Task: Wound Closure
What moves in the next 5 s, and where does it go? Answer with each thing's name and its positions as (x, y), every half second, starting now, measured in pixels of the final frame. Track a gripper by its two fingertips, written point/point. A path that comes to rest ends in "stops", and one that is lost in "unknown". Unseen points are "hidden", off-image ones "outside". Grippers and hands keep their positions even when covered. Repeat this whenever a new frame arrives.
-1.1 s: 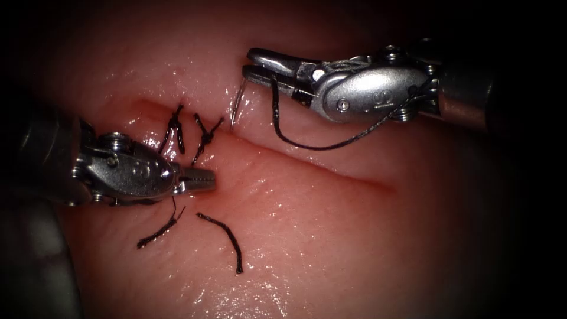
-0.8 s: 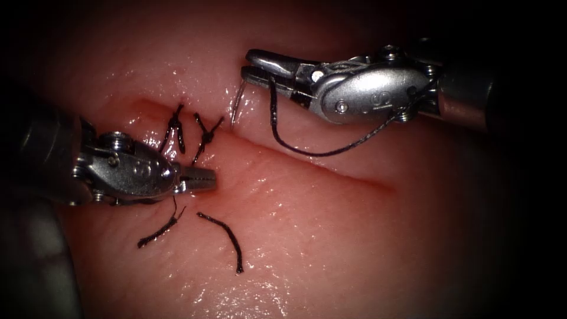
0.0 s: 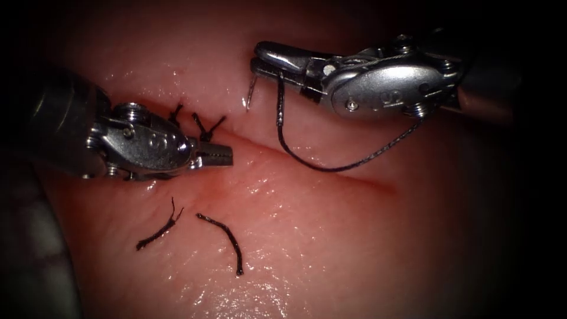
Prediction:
curved suture needle with black thread: (256, 85) (267, 87) (273, 86) (275, 88) (272, 95) (267, 109) (263, 125) (259, 141) (263, 137) (269, 111) (269, 98)
left gripper: (232, 151)/(233, 161) (239, 153)/(240, 164) (242, 160)/(243, 171) (240, 165)/(241, 177) (239, 166)/(240, 178) (241, 169)/(242, 180) (246, 173)/(247, 184) (251, 177)/(252, 187) (253, 186)/(253, 195) (252, 192)/(252, 201) (248, 194)/(248, 203)
right gripper: (256, 49)/(252, 65) (269, 58)/(265, 74) (277, 57)/(272, 71) (279, 60)/(273, 75) (272, 68)/(267, 83) (265, 81)/(260, 95) (261, 97)/(256, 111) (257, 113)/(252, 127) (260, 106)/(254, 120) (268, 61)/(262, 78) (265, 26)/(259, 44)

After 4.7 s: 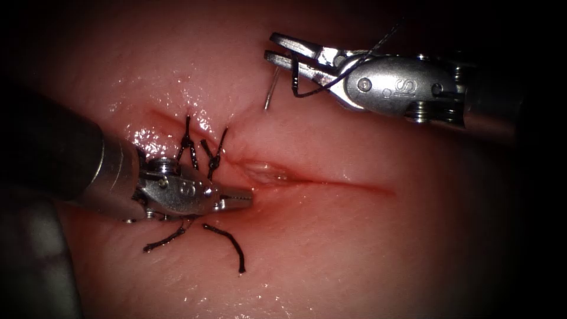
curved suture needle with black thread: (271, 99) (268, 97) (263, 113) (258, 127) (256, 138) (255, 141) (256, 143) (255, 146) (251, 154) (247, 163) (247, 165)
left gripper: (252, 193)/(252, 203) (245, 194)/(245, 203) (242, 195)/(241, 205) (240, 196)/(239, 206) (240, 196)/(239, 206) (239, 195)/(238, 206) (238, 194)/(237, 205) stops
right gripper: (271, 37)/(265, 56) (261, 19)/(255, 36) (253, 45)/(248, 57) (243, 64)/(239, 75) (240, 91)/(237, 100) (241, 84)/(237, 104) (241, 68)/(237, 102) (242, 60)/(237, 101) (242, 86)/(239, 107) (240, 105)/(237, 114) (248, 98)/(243, 120)

